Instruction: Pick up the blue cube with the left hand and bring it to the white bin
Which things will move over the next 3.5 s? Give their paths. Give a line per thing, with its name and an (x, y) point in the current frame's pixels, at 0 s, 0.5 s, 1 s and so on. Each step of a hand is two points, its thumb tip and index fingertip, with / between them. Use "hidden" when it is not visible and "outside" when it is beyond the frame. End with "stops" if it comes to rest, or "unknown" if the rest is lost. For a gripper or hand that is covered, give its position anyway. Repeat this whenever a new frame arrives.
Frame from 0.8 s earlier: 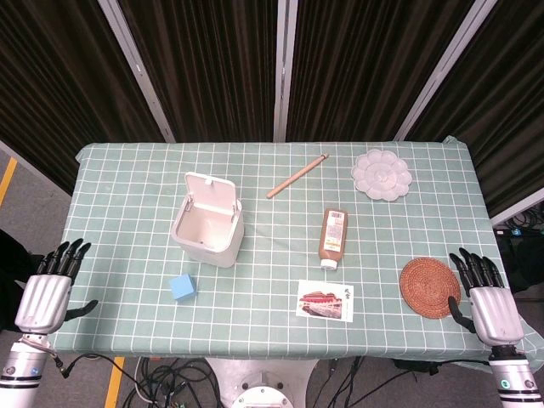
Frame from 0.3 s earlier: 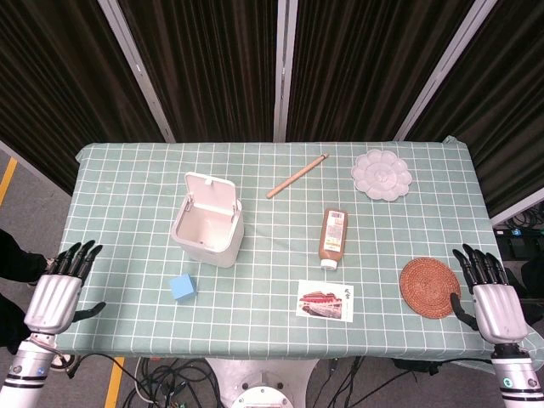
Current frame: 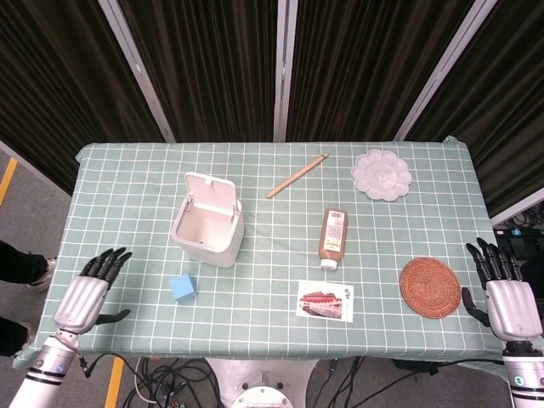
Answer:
blue cube: (183, 287) (183, 287) (183, 287) (180, 291) (158, 286) (124, 254) (179, 225) (206, 229)
left robot hand: (129, 310)/(132, 252) (168, 314)/(183, 262) (180, 310)/(195, 267) (188, 303)/(196, 280) (168, 294)/(171, 278) (136, 257)/(135, 242) (190, 230)/(192, 215) (219, 235)/(233, 186)

